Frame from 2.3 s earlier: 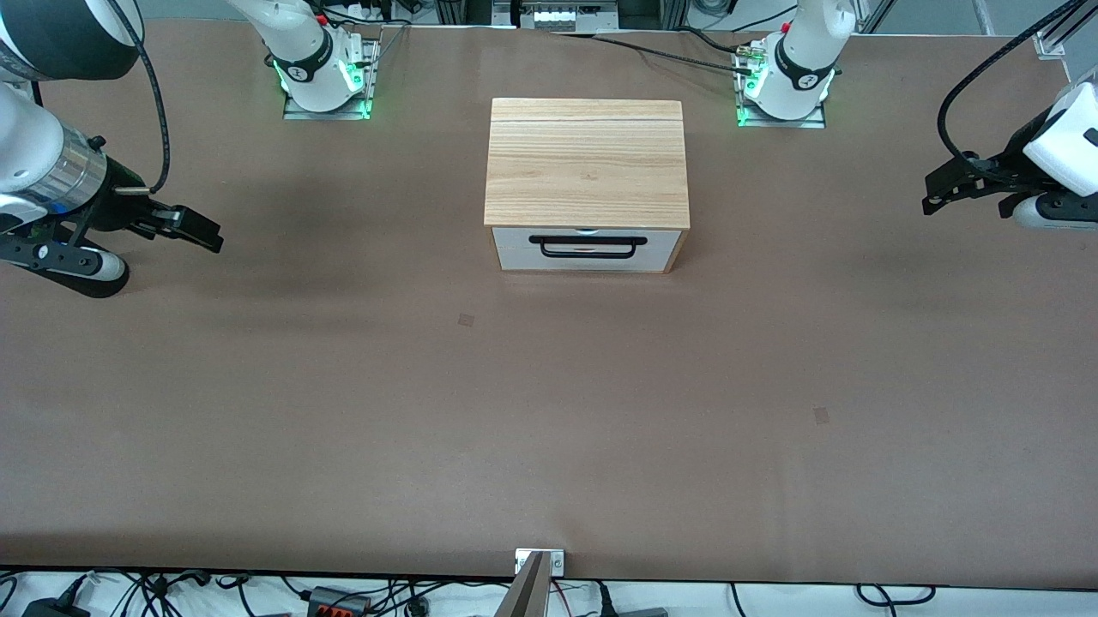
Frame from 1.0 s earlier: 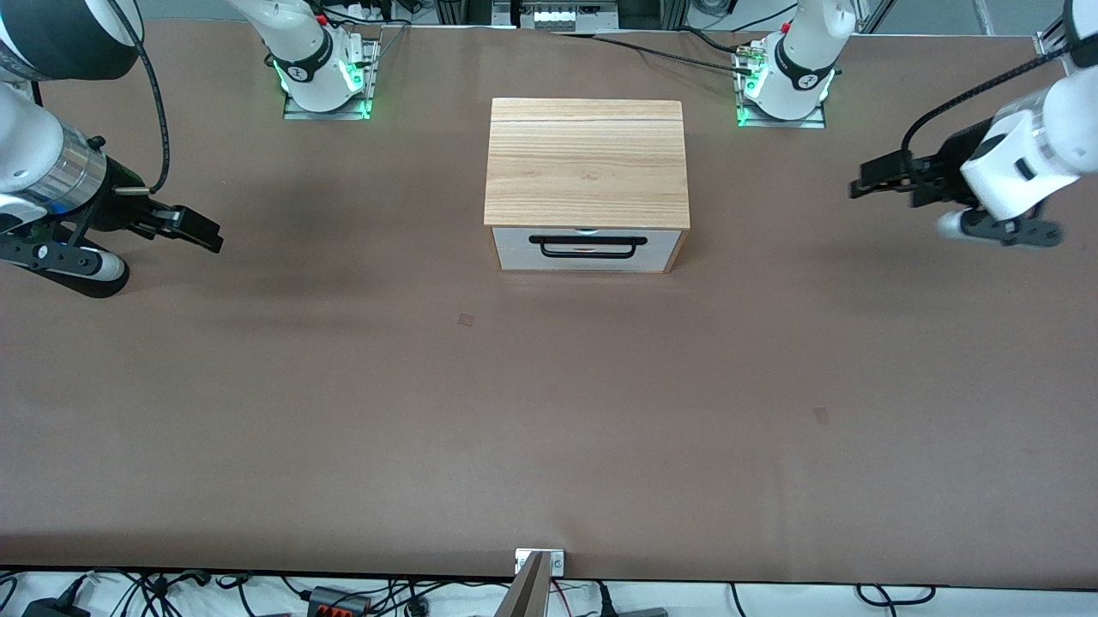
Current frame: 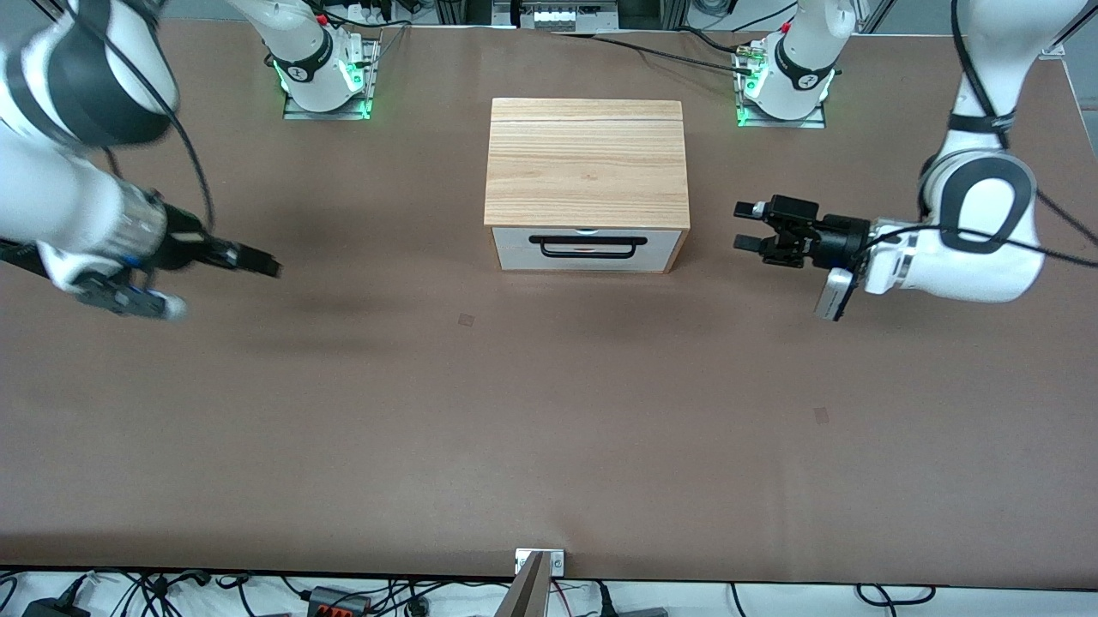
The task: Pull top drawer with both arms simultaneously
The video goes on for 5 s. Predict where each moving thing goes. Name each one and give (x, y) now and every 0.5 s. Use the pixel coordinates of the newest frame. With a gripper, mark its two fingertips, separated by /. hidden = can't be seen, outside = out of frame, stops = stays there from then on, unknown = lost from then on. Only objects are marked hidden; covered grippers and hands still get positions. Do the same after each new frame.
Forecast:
wooden drawer with white front and black handle: (587, 180) (587, 180) (587, 180) (587, 180) (587, 180) (587, 180) (587, 180) (587, 180) (587, 189) (587, 198) (587, 215)
robot's left gripper: (735, 209)/(734, 240) (689, 237)/(677, 262) (649, 244)/(641, 264) (630, 249)/(624, 265) (624, 249)/(620, 259) (620, 252)/(619, 255) (620, 252)/(619, 255) (620, 252)/(619, 255) (620, 253)/(619, 257) (623, 267)/(622, 270) (624, 293)/(623, 295)
robot's right gripper: (220, 260)/(271, 270) (425, 315)/(457, 326) (482, 302)/(504, 290) (514, 263)/(525, 242) (519, 267)/(529, 247) (549, 250)/(554, 233) (550, 248)/(552, 238) (549, 249)/(550, 244) (549, 251)/(550, 247) (551, 266)/(552, 262) (551, 291)/(552, 287)

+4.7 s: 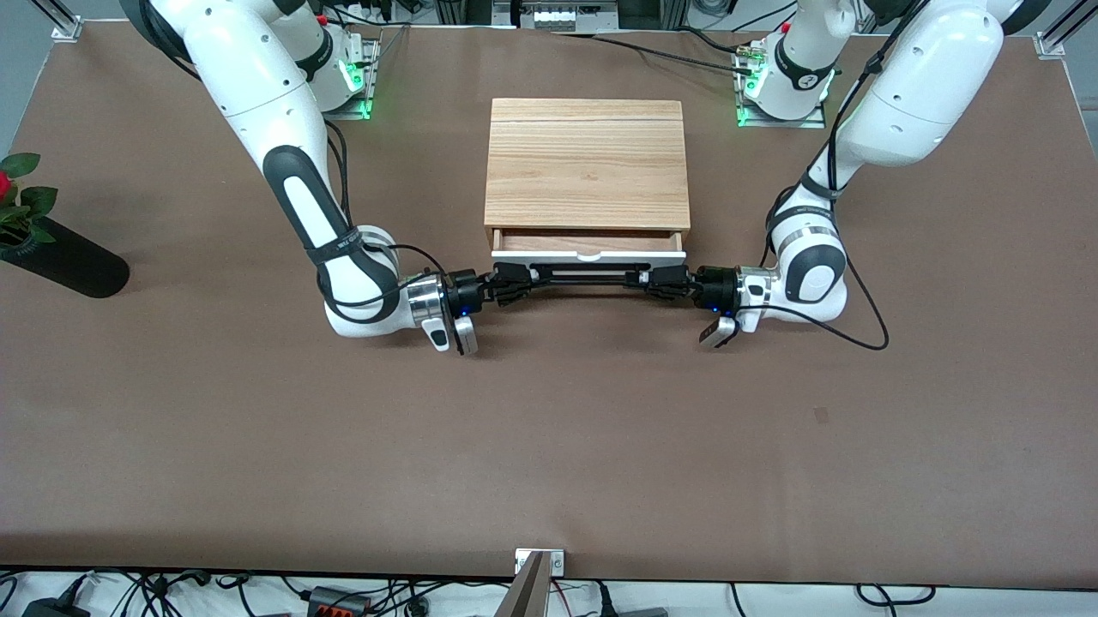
wooden drawer with white front and black handle: (587, 204) (587, 223) stops
robot's left gripper: (624, 279)/(622, 282) (623, 301)/(621, 304) (622, 307)/(620, 311) (639, 307)/(632, 318) (699, 321)/(707, 334) (776, 307)/(817, 316) (874, 256)/(936, 265) (923, 248)/(994, 255) (906, 233)/(972, 241) (893, 207)/(961, 217) (897, 208)/(965, 217)
robot's right gripper: (551, 278)/(552, 274) (549, 299)/(550, 295) (544, 318)/(545, 305) (517, 342)/(514, 336) (432, 350)/(436, 359) (211, 332)/(225, 345) (135, 306)/(162, 327) (116, 303)/(157, 323) (106, 284)/(159, 295) (96, 238)/(154, 244) (83, 216)/(147, 221)

